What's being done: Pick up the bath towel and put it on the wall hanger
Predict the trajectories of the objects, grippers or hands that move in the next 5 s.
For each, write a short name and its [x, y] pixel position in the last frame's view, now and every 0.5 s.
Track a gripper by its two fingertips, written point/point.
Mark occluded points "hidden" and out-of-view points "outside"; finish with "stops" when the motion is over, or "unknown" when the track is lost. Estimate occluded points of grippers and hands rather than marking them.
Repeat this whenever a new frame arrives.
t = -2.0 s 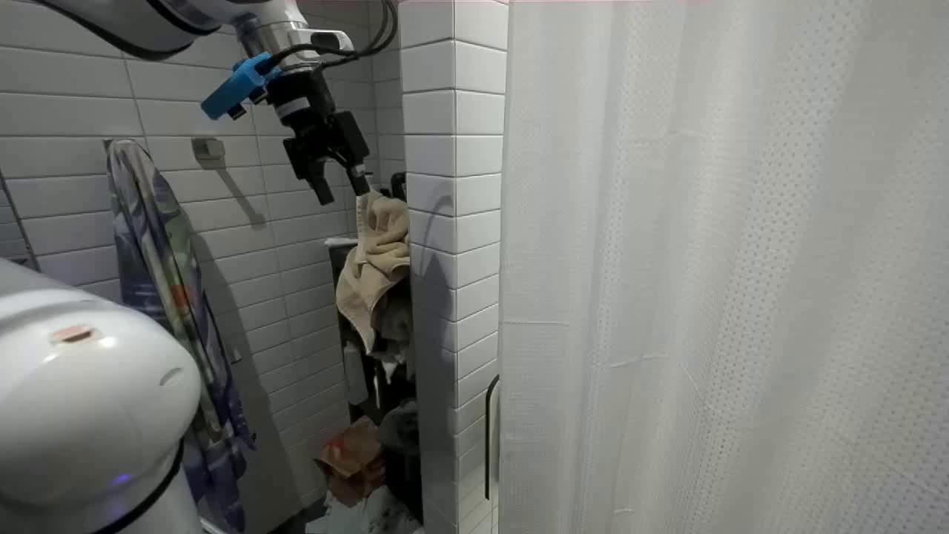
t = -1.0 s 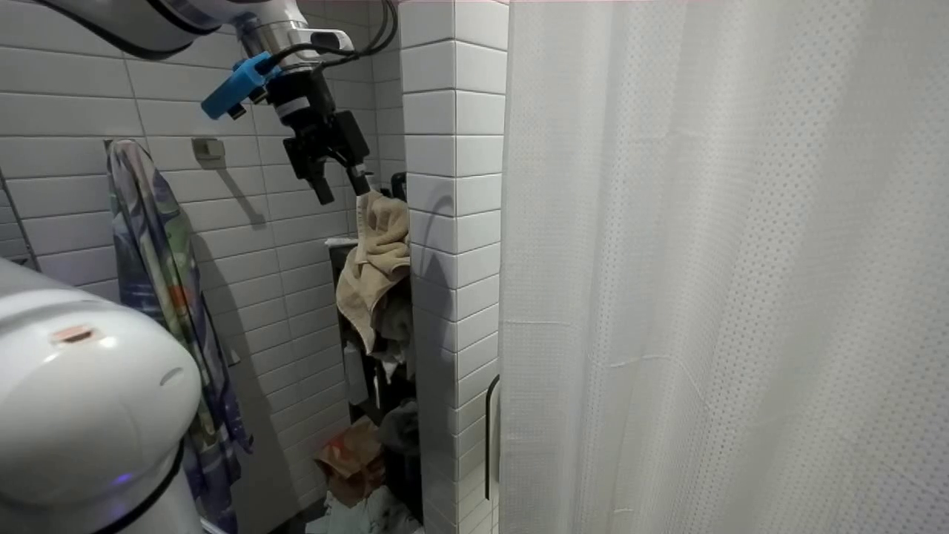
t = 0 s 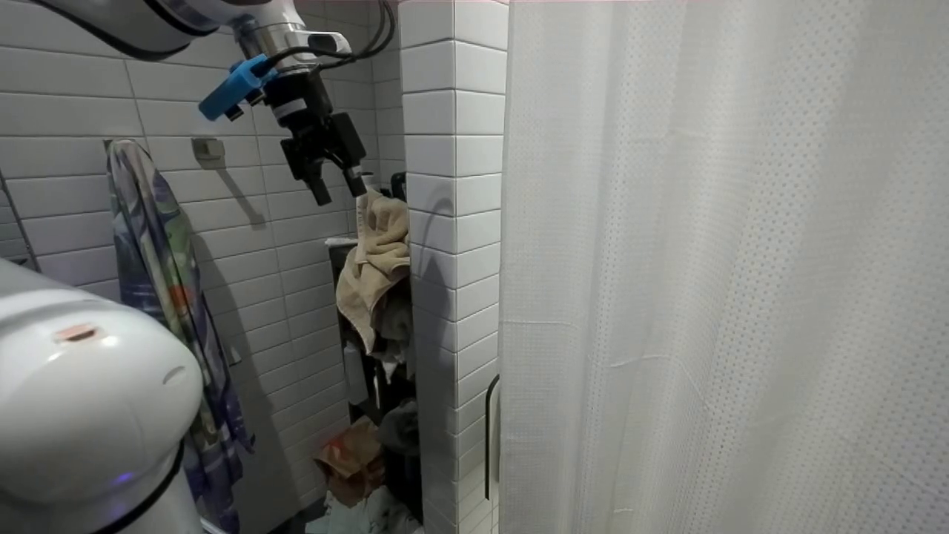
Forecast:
gripper: [361, 196]/[328, 205] [307, 208]/[284, 207] [300, 199]/[283, 190] [324, 195]/[307, 184] [333, 202]/[316, 190] [358, 193]/[339, 181] [358, 208]/[338, 196] [371, 229]/[353, 218] [375, 248]/[362, 238] [368, 259]/[357, 248] [380, 255]/[373, 241]

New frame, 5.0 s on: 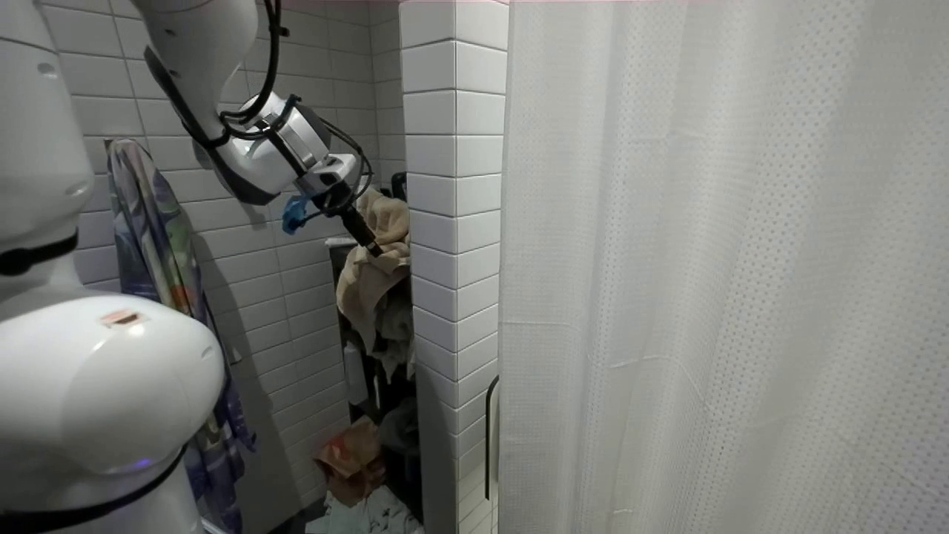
beige bath towel: [377, 261] [377, 261] [377, 261] [377, 261] [377, 261] [377, 261] [377, 261] [375, 260] [370, 258] [363, 289] [349, 280]
gripper: [380, 255]/[373, 241] [385, 270]/[381, 255] [380, 266]/[377, 250] [390, 265]/[388, 248] [395, 271]/[394, 253] [397, 266]/[396, 254] [397, 262]/[397, 259] [385, 251]/[385, 249] [357, 205]/[356, 204] [343, 175]/[342, 174] [338, 158]/[337, 157]

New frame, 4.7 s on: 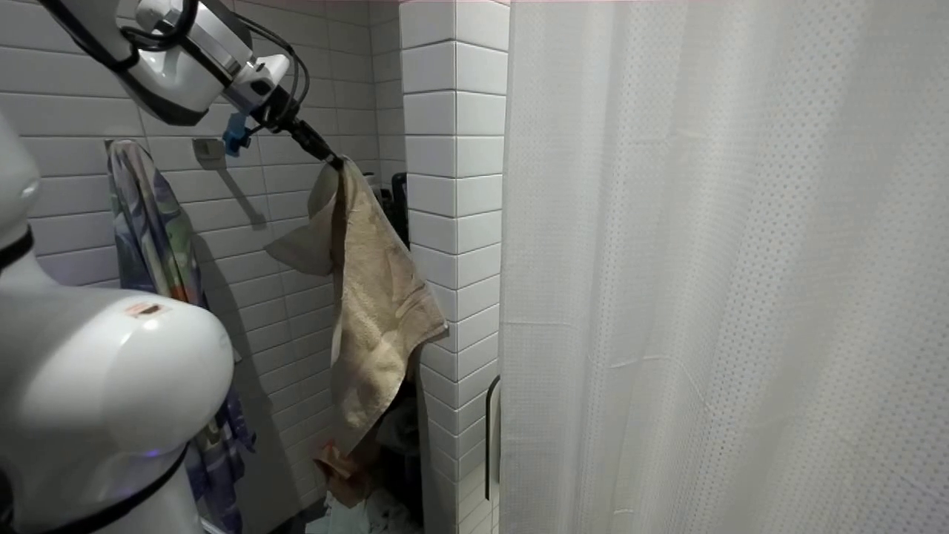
beige bath towel: [365, 292] [335, 269] [309, 247] [300, 231] [282, 226] [242, 220] [232, 211] [230, 220] [231, 219] [235, 209] [238, 205]
gripper: [341, 167]/[340, 165] [326, 145]/[325, 143] [292, 102]/[291, 102] [271, 86]/[269, 86] [249, 95]/[247, 96] [213, 81]/[211, 82] [200, 69]/[197, 69] [200, 98]/[197, 97] [195, 98]/[192, 97] [210, 93]/[207, 92] [214, 96]/[212, 94]

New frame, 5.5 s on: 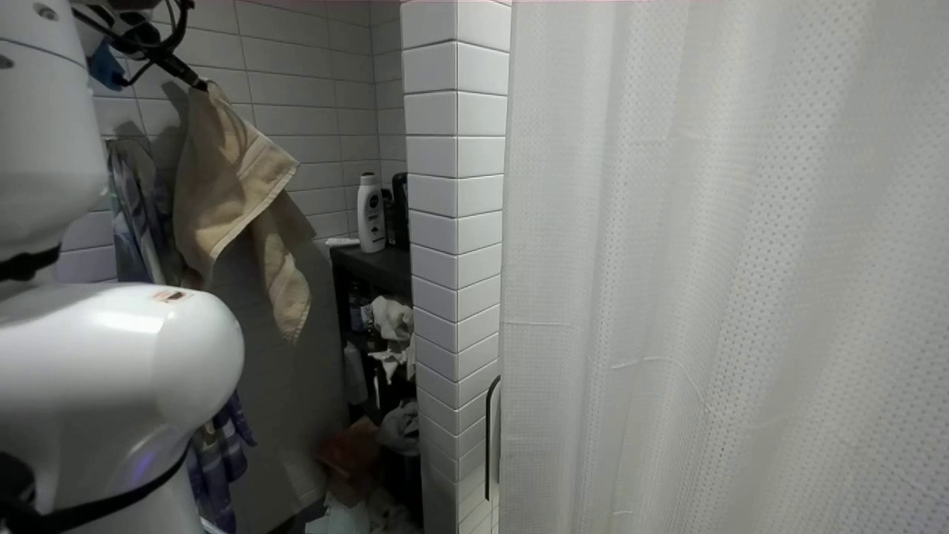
beige bath towel: [240, 200] [229, 185] [220, 176] [216, 161] [222, 181] [243, 210] [249, 225] [251, 236] [242, 256] [234, 276] [245, 278]
gripper: [205, 89]/[203, 87] [191, 54]/[189, 52] [197, 50]/[195, 48] [186, 29]/[184, 26] [203, 52]/[201, 50] [235, 100]/[234, 98] [229, 110]/[228, 108] [222, 119]/[220, 117] [218, 122]/[216, 122] [214, 140]/[210, 141] [222, 136]/[218, 138]

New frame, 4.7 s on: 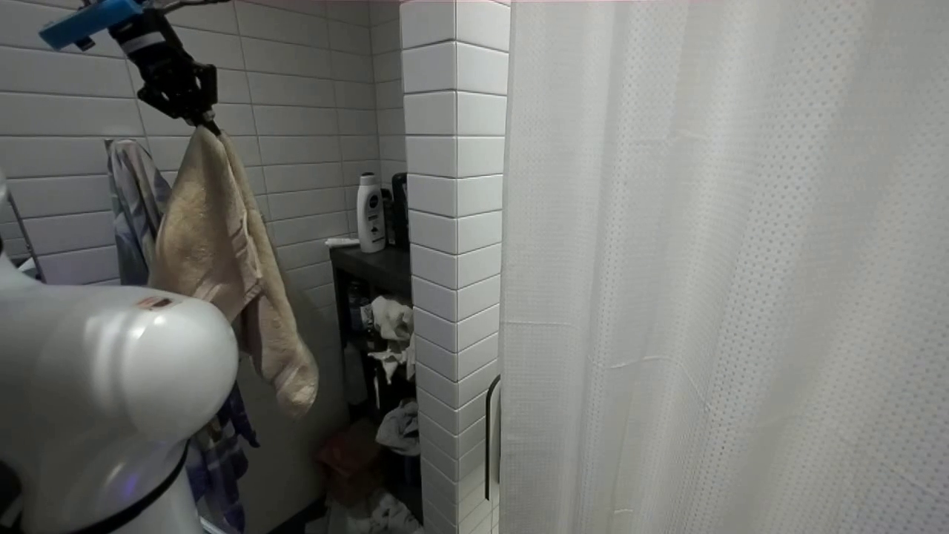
beige bath towel: [227, 270] [260, 285] [248, 260] [236, 241] [237, 239] [226, 225] [219, 213] [225, 217] [231, 221] stops
gripper: [218, 137]/[214, 139] [224, 134]/[220, 136] [213, 100]/[209, 103] [205, 99]/[202, 102] [209, 109]/[206, 112] [191, 101]/[188, 104] [182, 80]/[180, 84] [198, 94]/[195, 97] [227, 113]/[224, 116] stops

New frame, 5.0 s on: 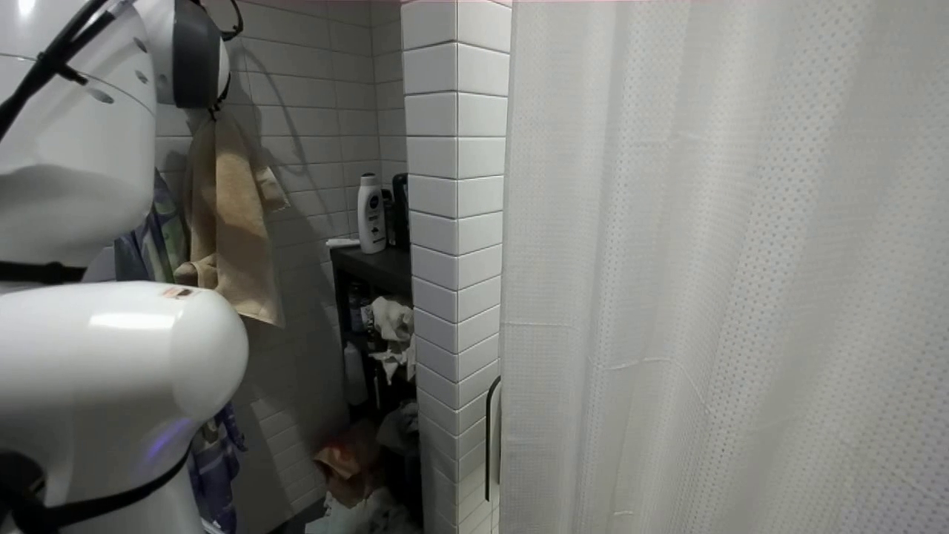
beige bath towel: [233, 224] [234, 224] [236, 229] [237, 235] [238, 239] stops
gripper: [223, 120]/[220, 121] [224, 124]/[220, 124] [228, 132]/[224, 132] [230, 140]/[227, 140] [236, 147]/[232, 148] [239, 149]/[234, 149] [255, 147]/[235, 150] [265, 145]/[233, 149] [266, 142]/[231, 147] [263, 130]/[227, 134] [266, 123]/[231, 128]

